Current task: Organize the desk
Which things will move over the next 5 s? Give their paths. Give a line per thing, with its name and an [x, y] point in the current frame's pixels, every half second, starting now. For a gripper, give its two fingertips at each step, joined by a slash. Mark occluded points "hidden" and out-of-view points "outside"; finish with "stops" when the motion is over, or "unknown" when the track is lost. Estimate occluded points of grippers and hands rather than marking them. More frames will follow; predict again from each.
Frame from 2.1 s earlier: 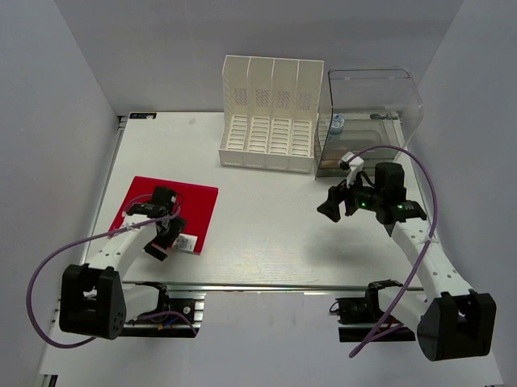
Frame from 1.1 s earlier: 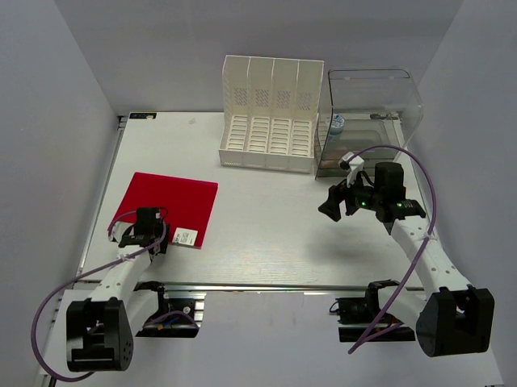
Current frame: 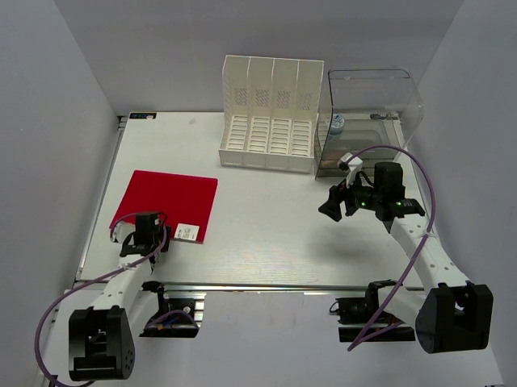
red folder: [166, 205] [166, 204] [168, 204] [174, 202] [180, 202] [185, 200] [191, 198] [195, 199] [200, 202] [205, 204] [199, 202]
robot's left gripper: [166, 237]/[167, 230] [166, 235]/[166, 235] [163, 231]/[163, 231] [168, 229]/[168, 229] [172, 230]/[172, 229] [176, 225]/[176, 224] [180, 221]/[180, 221] [181, 220]/[181, 220] [178, 233]/[185, 214] [182, 227]/[185, 216] [183, 218]/[184, 214]
robot's right gripper: [319, 208]/[332, 196] [318, 209]/[331, 197] [318, 211]/[330, 198] [295, 232]/[301, 211] [248, 227]/[248, 203] [224, 234]/[222, 210] [215, 234]/[214, 214] [211, 220]/[211, 220] [216, 220]/[216, 220] [221, 223]/[221, 223] [220, 229]/[220, 227]

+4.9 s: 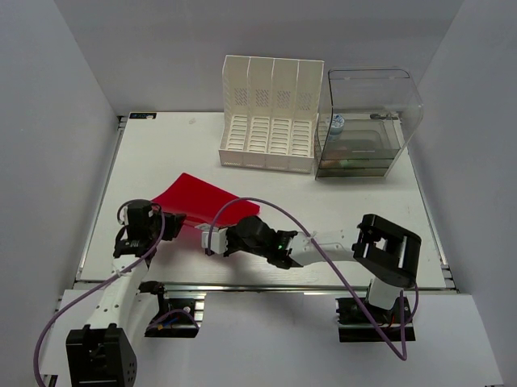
red folder: [205, 206] [181, 193] [193, 147] [219, 108] [238, 86] [239, 76] [244, 76] [250, 87] [255, 93] [256, 91] [258, 90]
robot's left gripper: [183, 220]/[184, 216] [168, 197]/[170, 194] [178, 150]/[181, 149] [200, 93]/[204, 94] [222, 83]/[226, 84] [220, 81]/[224, 83] [230, 84]/[234, 85] [236, 88]/[239, 90] [244, 95]/[247, 96] [245, 96]/[249, 97] [248, 95]/[252, 96]
robot's right gripper: [220, 228]/[220, 228] [226, 246]/[227, 218] [292, 198]/[292, 198] [321, 188]/[321, 188] [330, 188]/[330, 188] [334, 188]/[334, 188] [335, 189]/[335, 189] stops

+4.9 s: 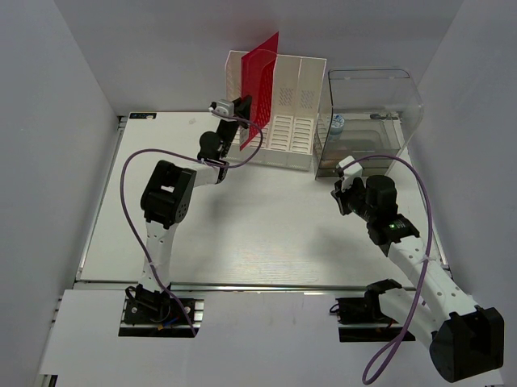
red folder: [258, 90] [258, 91] [258, 90] [259, 78] [260, 71] [260, 70] [261, 72] [260, 76] [260, 87] [255, 95] [250, 96]
robot's left gripper: [248, 95]/[251, 96] [249, 97]/[253, 99] [249, 97]/[252, 98] [248, 92]/[252, 93] [247, 77]/[251, 79] [249, 78]/[253, 79] [251, 81]/[255, 83] [251, 84]/[254, 85] [253, 98]/[256, 99] [244, 109]/[256, 115] [221, 110]/[244, 120]

